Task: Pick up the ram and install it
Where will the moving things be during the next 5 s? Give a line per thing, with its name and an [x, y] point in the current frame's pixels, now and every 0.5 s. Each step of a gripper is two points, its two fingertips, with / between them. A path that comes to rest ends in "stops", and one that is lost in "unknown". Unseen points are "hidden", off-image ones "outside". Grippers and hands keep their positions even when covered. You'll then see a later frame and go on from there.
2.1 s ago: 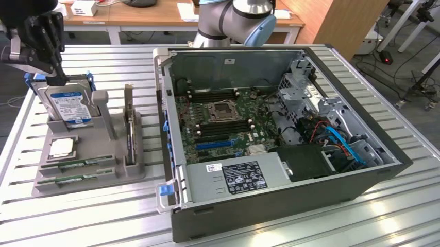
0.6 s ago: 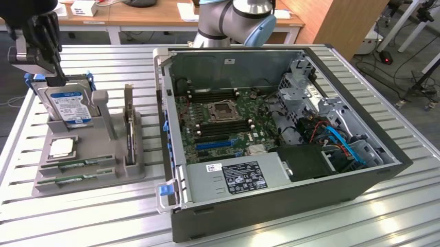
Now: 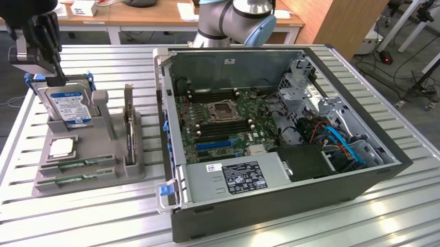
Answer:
gripper: [58, 83]/[58, 83] [58, 83]/[58, 83] [58, 83]/[58, 83] [58, 83]/[58, 83] [59, 81]/[58, 86] [60, 78]/[57, 89] [60, 78]/[57, 89] [60, 78]/[57, 89] [59, 79]/[56, 89] [58, 82]/[55, 92] [57, 85]/[54, 95]

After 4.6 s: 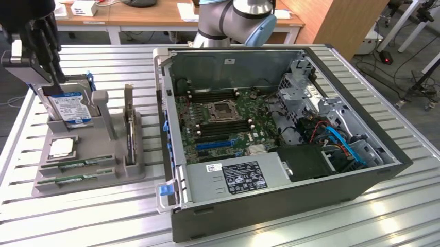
gripper: [58, 82]/[55, 93] [57, 85]/[54, 96] [56, 86]/[53, 97] [56, 87]/[53, 97] [57, 88]/[54, 99] [58, 90]/[55, 101] [59, 92]/[56, 103] [59, 93]/[56, 104] stops

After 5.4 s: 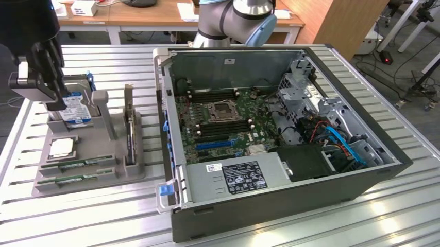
gripper: [61, 96]/[58, 107] [62, 98]/[59, 109] [63, 100]/[60, 111] [64, 102]/[61, 113] [64, 103]/[62, 114] [65, 104]/[62, 115] [66, 105]/[63, 116] [66, 107]/[64, 118] [67, 109]/[65, 120] stops

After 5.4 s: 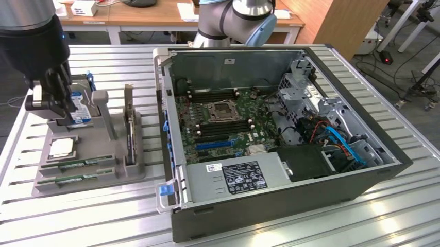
gripper: [69, 112]/[66, 122] [69, 113]/[67, 124] [70, 114]/[68, 125] [71, 116]/[69, 127] [71, 117]/[69, 128] [72, 119]/[70, 129] [73, 121]/[71, 132] [75, 123]/[73, 134] [75, 124]/[73, 135] [75, 126]/[73, 137] [74, 130]/[72, 141]

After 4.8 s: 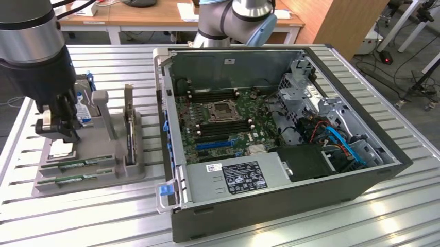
gripper: [74, 128]/[72, 139] [74, 132]/[71, 143] [73, 134]/[71, 145] [73, 134]/[71, 145] [74, 136]/[72, 147] [75, 138]/[73, 149] [76, 139]/[74, 150] [76, 140]/[74, 151] [75, 142]/[73, 153] stops

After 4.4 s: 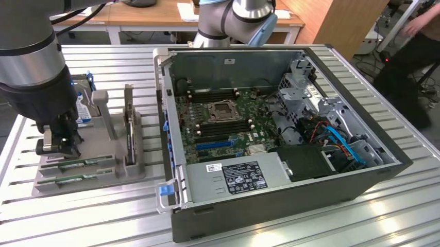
gripper: [75, 144]/[73, 156] [75, 144]/[73, 156] [75, 145]/[73, 157] [76, 147]/[74, 159] [78, 150]/[76, 161] [79, 151]/[77, 162] [78, 152]/[77, 164] [78, 154]/[76, 166] [78, 154]/[76, 166] [79, 156]/[77, 168] [80, 158]/[78, 169]

